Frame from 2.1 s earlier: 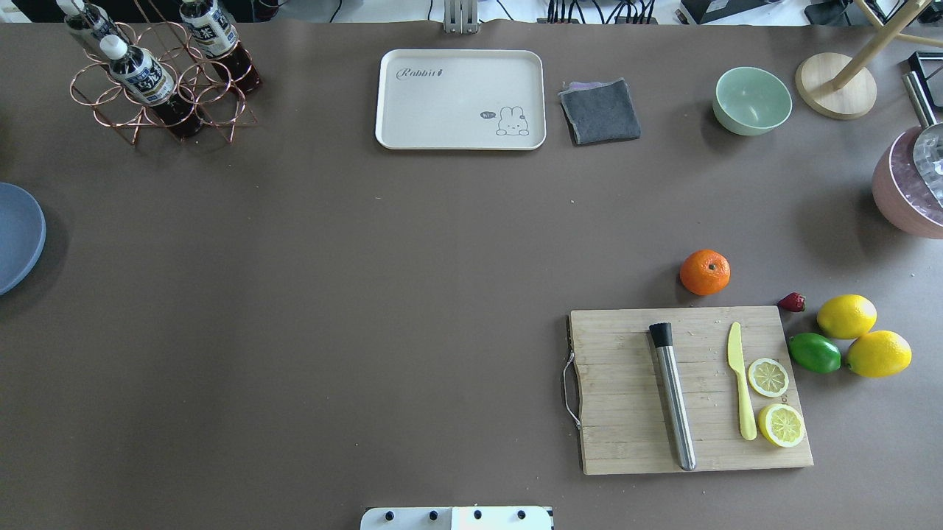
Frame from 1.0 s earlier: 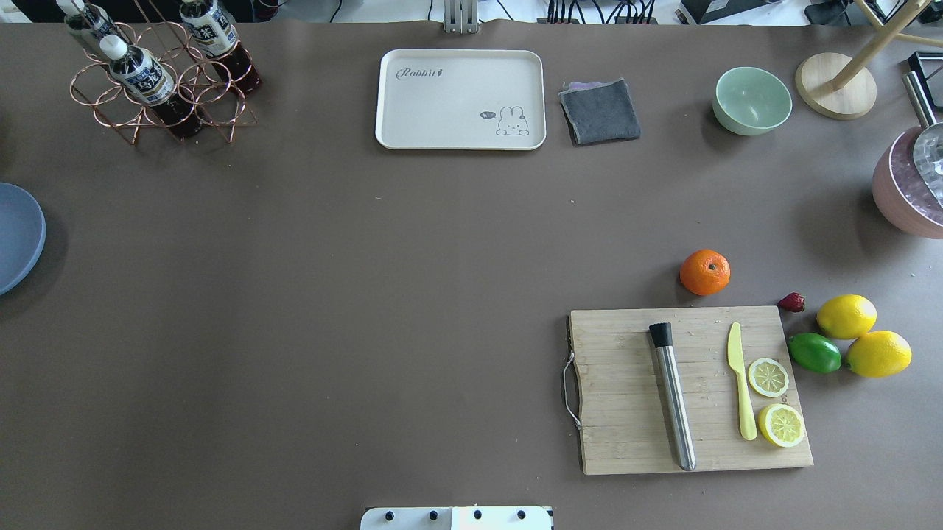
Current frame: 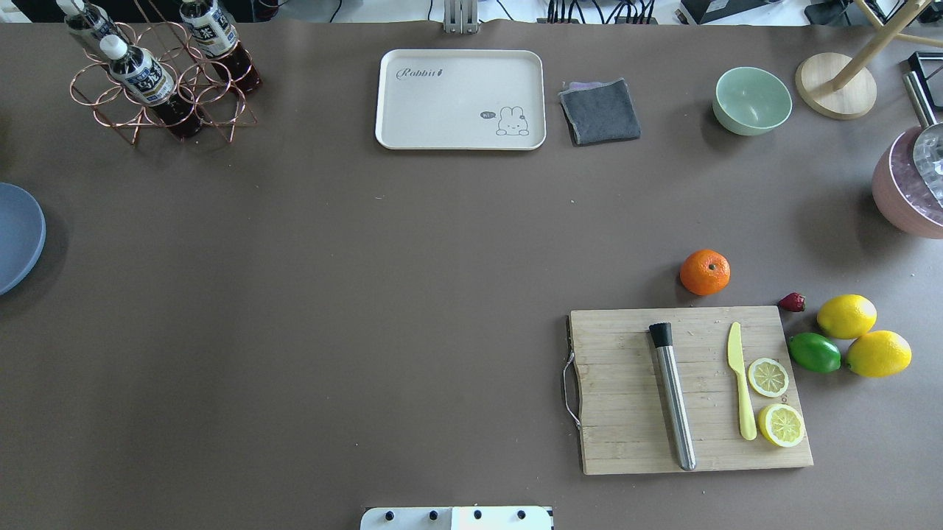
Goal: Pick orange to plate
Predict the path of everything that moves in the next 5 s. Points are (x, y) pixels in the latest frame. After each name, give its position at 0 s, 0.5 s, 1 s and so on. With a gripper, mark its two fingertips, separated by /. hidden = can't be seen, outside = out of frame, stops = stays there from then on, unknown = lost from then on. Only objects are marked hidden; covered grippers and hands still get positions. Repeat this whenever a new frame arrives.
blue plate: (0, 243) (0, 243) (0, 243) (0, 243) (0, 244) (17, 230) (106, 218) (299, 239) (436, 285) (452, 308) (452, 315)
robot's left gripper: outside outside outside outside outside outside (48, 195)/(50, 194) (265, 255)/(267, 254) (379, 311)/(381, 310) (387, 329)/(391, 328) (370, 331)/(404, 321)
robot's right gripper: outside outside outside outside outside outside outside (881, 225)/(930, 211) (797, 232)/(847, 215) (733, 250)/(779, 230) (700, 259)/(748, 241)

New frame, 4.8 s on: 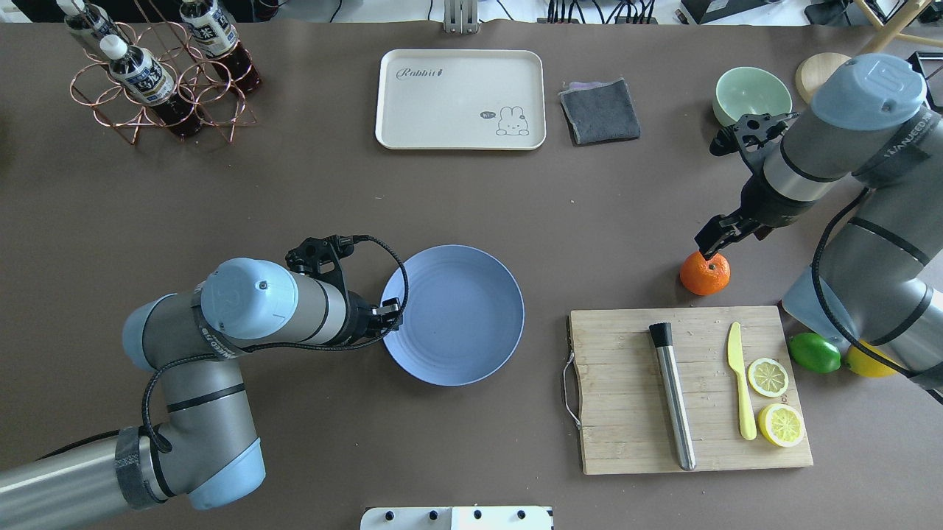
orange: (704, 272) (704, 272) (704, 272) (704, 272) (701, 272) (674, 272) (577, 288) (480, 303) (449, 314) stops
robot's left gripper: (378, 331)/(399, 325) (358, 328)/(407, 312) (354, 325)/(403, 309) (352, 325)/(402, 308) (353, 324)/(402, 307) (349, 321)/(398, 304) (295, 301)/(345, 286) (231, 277)/(281, 268) (213, 277)/(263, 268) stops
robot's right gripper: (705, 255)/(753, 236) (695, 258)/(741, 243) (684, 258)/(730, 248) (681, 268)/(727, 259) (683, 277)/(725, 269) (661, 267)/(699, 260) (536, 267)/(579, 267) (431, 300)/(476, 304) (427, 312)/(470, 315) (435, 314)/(478, 317) (441, 299)/(497, 303)

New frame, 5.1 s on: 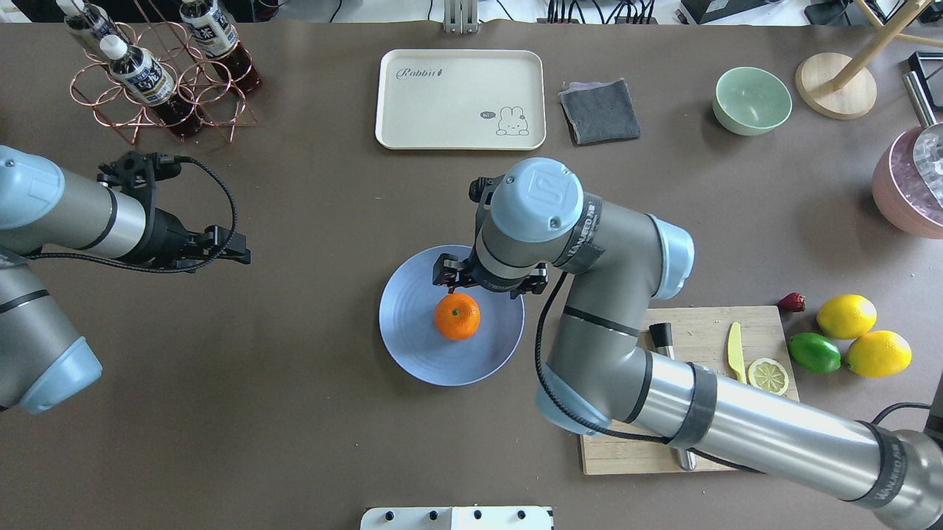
robot's left gripper: (199, 268)/(249, 260) (88, 231)/(136, 226) outside outside outside outside outside stops
robot's right gripper: (456, 287)/(512, 291) (653, 213)/(709, 209) (876, 209)/(926, 194) outside outside outside outside stops

